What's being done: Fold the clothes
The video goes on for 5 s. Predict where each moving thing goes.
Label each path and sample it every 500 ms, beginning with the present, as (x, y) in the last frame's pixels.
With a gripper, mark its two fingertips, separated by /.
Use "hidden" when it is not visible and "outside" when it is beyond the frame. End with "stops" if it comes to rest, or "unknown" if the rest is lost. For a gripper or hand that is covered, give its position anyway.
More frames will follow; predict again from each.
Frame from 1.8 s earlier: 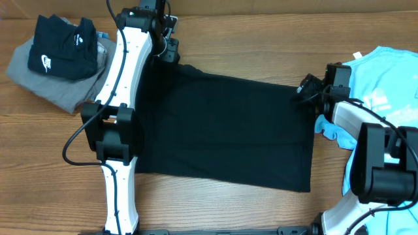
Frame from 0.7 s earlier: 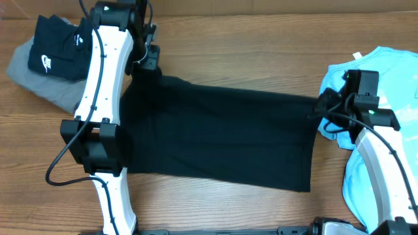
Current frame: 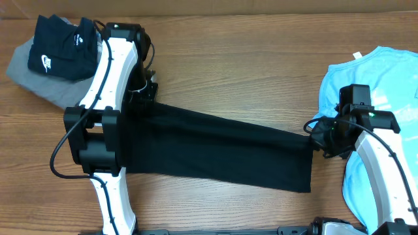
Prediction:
black shirt: (205, 147) (203, 148) (203, 148) (203, 148) (202, 147) (199, 147) (195, 147) (195, 147) (218, 145) (215, 144) (210, 145)
robot's left gripper: (141, 116)/(141, 116) (135, 139)/(135, 139) (119, 139)/(151, 140) (134, 92)/(139, 92) (129, 111)/(129, 111) (106, 93)/(119, 90) (81, 85)/(119, 78) (83, 94)/(121, 87) stops
robot's right gripper: (318, 145)/(318, 145) (315, 158)/(316, 158) (306, 152)/(324, 166) (308, 150)/(321, 159) (309, 148)/(320, 156) (307, 146)/(322, 157) (304, 152)/(322, 165) (288, 155)/(299, 164) (308, 156)/(308, 156) (290, 132)/(290, 133) (240, 140)/(241, 140)

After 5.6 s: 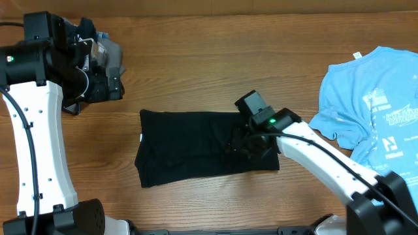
black shirt: (205, 145) (205, 145) (205, 145) (206, 146) (194, 146) (183, 142) (196, 144) stops
robot's left gripper: (86, 98)/(123, 91) (107, 122)/(138, 112) (122, 148)/(151, 139) (136, 153)/(162, 147) (147, 163)/(147, 163) (141, 117)/(141, 117) (202, 132)/(205, 132) (195, 143)/(215, 146) (180, 127)/(197, 128) (215, 163)/(215, 163) (185, 150)/(202, 152)
robot's right gripper: (231, 143)/(243, 146) (242, 144)/(243, 144) (224, 159)/(226, 159) (224, 159)/(226, 159) (231, 162)/(233, 163) (247, 142)/(251, 144) (260, 138)/(264, 141) (260, 139)/(265, 141) (261, 139)/(266, 142) (261, 139)/(266, 142) (254, 133)/(263, 137)

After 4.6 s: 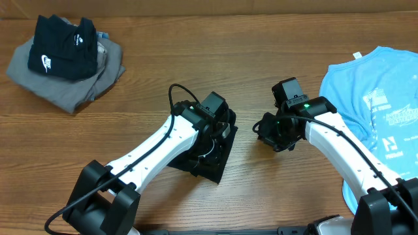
black shirt: (197, 142) (199, 144) (203, 147) (205, 149) (206, 150) (208, 152) (213, 153) (221, 159) (182, 87) (62, 40) (63, 45)
robot's left gripper: (215, 166)/(215, 166) (185, 146)/(203, 149) (208, 178)/(208, 178) (183, 143)/(200, 144) (167, 145)/(190, 145) (161, 138)/(191, 139) (177, 145)/(200, 147) (202, 153)/(203, 153) (168, 82)/(169, 82) (39, 39)/(46, 36) (33, 73)/(50, 55)
robot's right gripper: (261, 139)/(266, 141) (254, 133)/(263, 137) (253, 133)/(263, 137) (238, 116)/(252, 120) (238, 131)/(238, 131) (252, 136)/(263, 139) (236, 145)/(250, 148) (240, 153)/(251, 157) (246, 128)/(258, 133) (249, 135)/(262, 140) (251, 138)/(263, 143)

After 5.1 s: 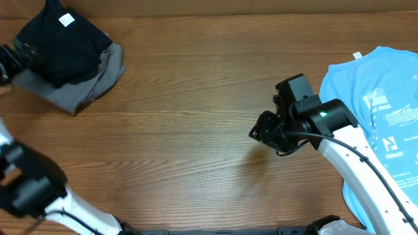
robot's left gripper: (20, 61)/(39, 43) (116, 55)/(156, 69) (125, 112)/(170, 126) (123, 110)/(168, 123) (122, 110)/(168, 123) (122, 110)/(168, 123) (122, 110)/(168, 123) (122, 110)/(168, 123) (121, 89)/(168, 100) (84, 107)/(130, 106) (103, 136)/(141, 138)
robot's right gripper: (253, 136)/(266, 141) (283, 95)/(309, 97) (291, 101)/(331, 100) (287, 98)/(326, 97) (314, 109)/(354, 106) (295, 137)/(328, 134) (286, 138)/(317, 135) stops

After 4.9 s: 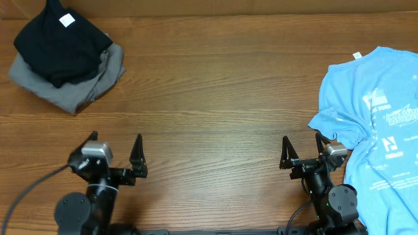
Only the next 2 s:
robot's left gripper: (98, 133)/(138, 134) (116, 139)/(151, 142) stops

